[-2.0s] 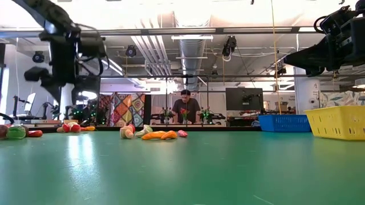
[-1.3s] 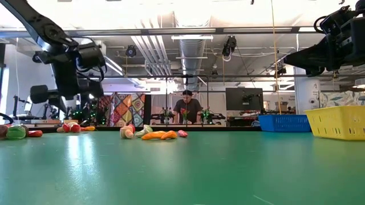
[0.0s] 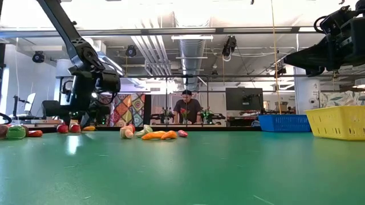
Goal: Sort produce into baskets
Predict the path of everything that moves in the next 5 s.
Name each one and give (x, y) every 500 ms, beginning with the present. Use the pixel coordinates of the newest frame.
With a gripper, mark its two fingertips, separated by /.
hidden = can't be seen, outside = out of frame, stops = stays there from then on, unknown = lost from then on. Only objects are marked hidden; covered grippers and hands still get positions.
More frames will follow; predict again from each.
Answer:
white garlic bulb: (73, 126) (72, 127) (72, 127) (71, 127) (71, 127) (71, 127) (89, 127) (107, 127) (125, 127) (133, 127) (138, 128)
red radish: (75, 129) (75, 129) (75, 129) (75, 129) (75, 129) (75, 129) (83, 129) (90, 128) (98, 128) stops
robot's left gripper: (67, 130)/(80, 129) (64, 131)/(75, 128) (65, 132)/(76, 129) (71, 116)/(83, 116) (84, 110)/(90, 112) (84, 113)/(84, 113) (70, 118)/(70, 118) (75, 123)/(75, 123) (108, 118)/(108, 118) (133, 118)/(138, 120) (138, 113)/(143, 115)

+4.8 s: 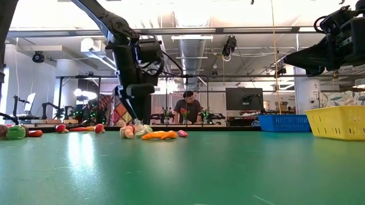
white garlic bulb: (137, 128) (139, 128) (139, 129) (139, 129) hidden (143, 89) hidden hidden hidden hidden hidden
robot's left gripper: (135, 118)/(141, 119) (140, 113)/(146, 114) (135, 122)/(142, 124) (135, 130)/(143, 131) (139, 132)/(144, 133) (149, 93)/(152, 92) outside outside outside (44, 38)/(33, 26) (201, 30)/(197, 16)

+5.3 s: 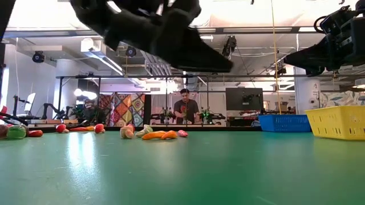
robot's left gripper: (230, 66)/(232, 63) (217, 6)/outside outside outside outside outside outside outside outside (156, 35)/(147, 25) (130, 37)/(118, 24)
robot's right gripper: (287, 65)/(285, 66) (283, 59)/(282, 59) (283, 15)/(282, 20) (288, 16)/(288, 18) outside outside outside outside outside outside (288, 108)/(285, 107)

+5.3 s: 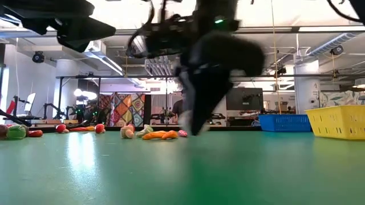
white garlic bulb: (191, 121) (157, 127) (122, 133) (128, 134) (127, 134) (128, 134) (127, 133) hidden hidden hidden hidden
robot's left gripper: (113, 31)/(95, 13) (107, 55)/(94, 39) (120, 86)/(115, 73) (130, 78)/(126, 57) (135, 120)/(136, 115) (145, 146)/(151, 150) (139, 146)/(139, 146) outside outside outside outside
robot's right gripper: (196, 129)/(193, 127) (128, 143)/(129, 139) (129, 144)/(131, 134) (178, 98)/(173, 96) (187, 109)/(180, 108) (187, 111)/(181, 109) (189, 117)/(184, 115) (196, 130)/(190, 126) (188, 129)/(185, 125) (185, 127)/(182, 124) (190, 127)/(187, 123)

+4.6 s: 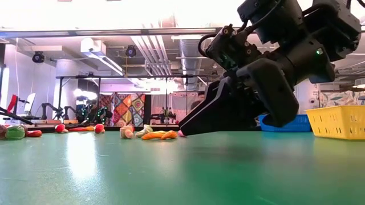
orange carrot: (169, 135) (169, 135) (169, 135) (169, 135) (169, 135) (164, 135) (172, 122) (250, 109) (346, 102) hidden hidden
orange carrot: (154, 136) (154, 136) (154, 136) (154, 136) (154, 136) (148, 135) stops
robot's left gripper: outside outside (68, 40)/(51, 41) (116, 124)/(111, 126) (133, 110)/(133, 111) (148, 78)/(150, 79) (153, 73)/(154, 74) (155, 69)/(156, 70) (156, 69)/(157, 70) (158, 60)/(160, 61) (152, 59)/(154, 60)
robot's right gripper: (185, 127)/(182, 124) (195, 123)/(191, 120) (201, 91)/(202, 92) (194, 105)/(199, 102) (171, 119)/(173, 118) (173, 139)/(174, 137) (175, 133)/(175, 133) (289, 80)/(289, 80) (360, 103)/(361, 102) (322, 69)/(324, 70) (181, 67)/(183, 70)

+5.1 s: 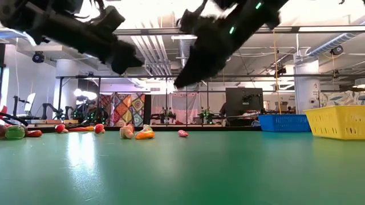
orange carrot: (145, 135) (145, 135) (160, 135) (168, 135) (186, 128) (281, 96) hidden hidden hidden hidden hidden
small pink vegetable: (182, 134) (182, 134) (182, 134) (182, 134) (182, 134) (182, 134) (182, 134) (182, 134) (182, 134) (187, 131) (207, 115)
robot's left gripper: (140, 61)/(143, 63) (131, 61)/(134, 63) (131, 62)/(134, 64) (131, 64)/(134, 65) (133, 67)/(135, 69) (132, 82)/(135, 83) (136, 89)/(138, 90) (149, 71)/(151, 72) (161, 75)/(163, 78) stops
robot's right gripper: (176, 86)/(178, 87) (149, 118)/(151, 118) (151, 136)/(152, 135) (181, 139)/(181, 139) (190, 131)/(190, 131) (291, 84)/(291, 84) outside (319, 59)/(323, 62) (202, 85)/(208, 87) (180, 128)/(190, 127) (180, 133)/(183, 132)

